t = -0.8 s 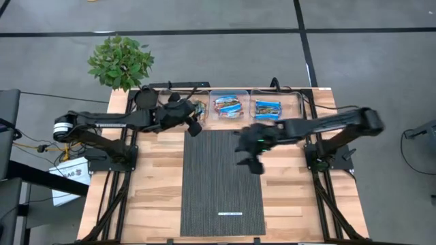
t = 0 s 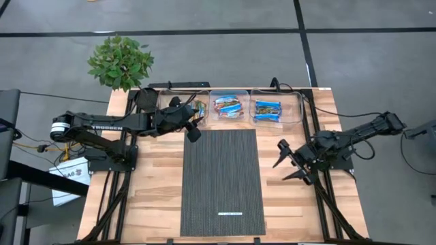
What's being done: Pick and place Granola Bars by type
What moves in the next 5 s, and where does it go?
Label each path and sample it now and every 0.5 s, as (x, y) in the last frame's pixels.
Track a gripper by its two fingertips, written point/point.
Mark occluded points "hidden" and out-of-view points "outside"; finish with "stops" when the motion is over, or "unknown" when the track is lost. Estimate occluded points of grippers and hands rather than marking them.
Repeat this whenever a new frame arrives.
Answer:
robot's left gripper: (200, 110)/(204, 116) (200, 110)/(204, 116) (199, 112)/(202, 117) (197, 111)/(201, 117) (196, 113)/(200, 120) (194, 125)/(196, 132) (178, 137)/(178, 144) (170, 140)/(170, 147) (171, 142)/(170, 149) (171, 139)/(171, 146) (171, 136)/(171, 143)
robot's right gripper: (280, 179)/(272, 167) (291, 180)/(282, 168) (290, 179)/(281, 168) (283, 175)/(277, 163) (278, 168)/(273, 156) stops

